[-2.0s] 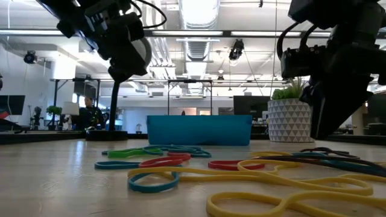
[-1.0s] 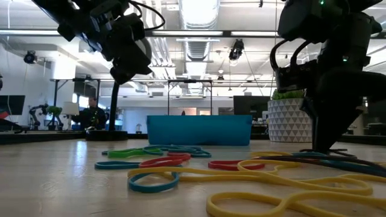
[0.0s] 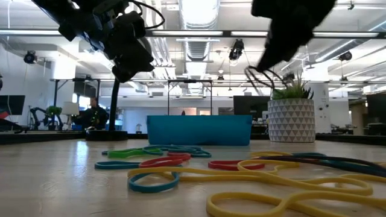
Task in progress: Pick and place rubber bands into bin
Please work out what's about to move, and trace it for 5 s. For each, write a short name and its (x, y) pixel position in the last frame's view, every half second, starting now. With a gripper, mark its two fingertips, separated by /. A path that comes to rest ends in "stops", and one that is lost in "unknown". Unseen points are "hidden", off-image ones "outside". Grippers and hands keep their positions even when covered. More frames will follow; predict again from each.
black rubber band: (265, 80) (236, 78) (228, 85) (219, 107) (218, 113) hidden hidden hidden hidden hidden hidden
robot's left gripper: (153, 69)/(152, 61) (155, 68)/(154, 60) (155, 69)/(154, 62) (158, 65)/(157, 58) (158, 65)/(158, 58) (146, 72)/(144, 63) (136, 81)/(133, 74) (140, 92)/(136, 85) (161, 127)/(161, 121) (158, 139)/(161, 135) (158, 147)/(161, 144)
robot's right gripper: (257, 72)/(257, 72) (227, 75)/(227, 75) (225, 80)/(225, 80) (216, 105)/(216, 105) (216, 107)/(217, 107) (209, 92)/(211, 97) (223, 53)/(221, 62) (247, 50)/(244, 58) (266, 47)/(263, 54) (277, 49)/(274, 53) (275, 51)/(273, 55)

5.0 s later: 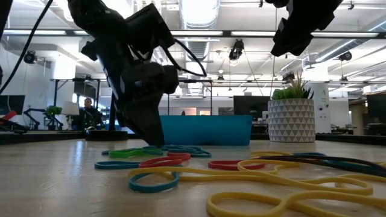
blue rubber band: (164, 148) (163, 145) (160, 138) (158, 133) (158, 146) (155, 145) stops
blue rubber band: (128, 151) (130, 151) (134, 145) (140, 138) (130, 149) (124, 147) (120, 145) (120, 147) (120, 148) (118, 149) (116, 149)
robot's left gripper: (158, 147)/(161, 144) (157, 150)/(158, 149) (167, 129)/(167, 128) (153, 125)/(153, 124) (134, 147)/(134, 146) (134, 151)/(134, 152) (126, 140)/(126, 140) (126, 105)/(126, 105) (116, 142)/(112, 142) (115, 157)/(113, 158) (104, 169)/(104, 169)
robot's right gripper: (275, 51)/(273, 55) (274, 56)/(272, 59) (277, 64)/(275, 67) (274, 63)/(273, 66) (271, 61)/(270, 63) (271, 61)/(270, 63) (271, 61)/(270, 64) (265, 60)/(264, 63) (262, 58)/(261, 60) stops

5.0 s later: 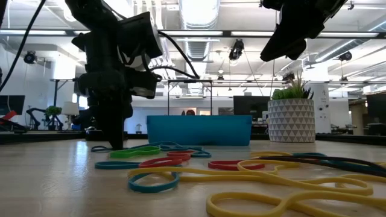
blue rubber band: (154, 145) (150, 144) (147, 145) stops
blue rubber band: (116, 149) (136, 144) (134, 147) stops
robot's left gripper: (104, 169)/(104, 169) (126, 93)/(126, 93) (135, 88)/(135, 88) (135, 127)/(135, 127) (145, 125)/(144, 125) (147, 134)/(145, 133) (146, 145)/(145, 144) (147, 144)/(148, 143) (139, 147)/(140, 146) (144, 145)/(144, 144) (144, 156)/(145, 156)

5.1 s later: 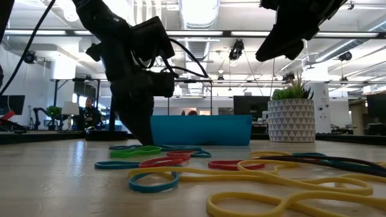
blue rubber band: (145, 146) (144, 118) (162, 86) (177, 102) hidden hidden hidden hidden hidden hidden hidden
robot's left gripper: (146, 154)/(146, 154) (159, 116)/(159, 116) (178, 65)/(178, 65) (173, 95)/(174, 95) (173, 94)/(177, 92) (171, 63)/(171, 56) (163, 72)/(163, 65) (162, 73)/(162, 66) (161, 74)/(161, 67) (155, 82)/(155, 76) (155, 82)/(155, 75)
robot's right gripper: (257, 58)/(257, 60) (258, 61)/(258, 63) (256, 61)/(256, 63) (251, 54)/(251, 57) (253, 55)/(253, 58) (280, 63)/(278, 67) (278, 99)/(272, 108) (260, 143)/(258, 147) (251, 133)/(251, 136) (256, 140)/(255, 142) (281, 143)/(274, 145)

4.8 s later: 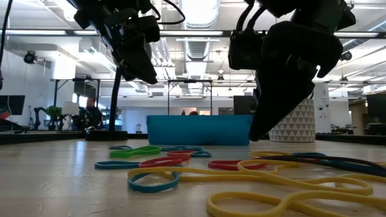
yellow rubber band: (270, 162) (270, 162) (270, 162) (266, 158) (258, 148) (250, 138) (245, 123) (232, 101) (218, 90) (218, 104) hidden
robot's left gripper: (155, 82)/(155, 76) (158, 79)/(157, 73) (158, 79)/(157, 73) (158, 80)/(157, 73) (158, 80)/(157, 73) (158, 80)/(157, 73) (157, 80)/(157, 73) (161, 77)/(161, 70) (164, 73)/(164, 66) stops
robot's right gripper: (253, 139)/(252, 141) (263, 142)/(262, 144) (262, 151)/(261, 151) (263, 169)/(263, 168) (257, 141)/(257, 141) (237, 117)/(237, 117) (256, 131)/(256, 131) (217, 51)/(217, 51) (216, 71)/(216, 71) (214, 88)/(214, 88) (210, 89)/(211, 89)

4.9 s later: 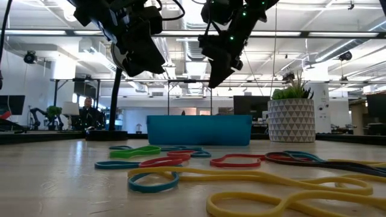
blue rubber band: (131, 148) (131, 148) (131, 148) (131, 148) (131, 148) (134, 148) (138, 147) stops
robot's left gripper: (163, 72)/(163, 64) (150, 84)/(148, 76) (130, 111)/(123, 108) (137, 142)/(127, 143) (119, 178)/(110, 182) (134, 175)/(130, 179) (141, 160)/(141, 160) (148, 105)/(148, 105) (131, 143)/(131, 143) (138, 139)/(136, 145) (134, 151)/(132, 158)
robot's right gripper: (210, 89)/(211, 89) (215, 88)/(217, 91) (231, 66)/(229, 71) outside/(256, 5) outside outside outside outside outside outside/(274, 3) outside/(274, 5)

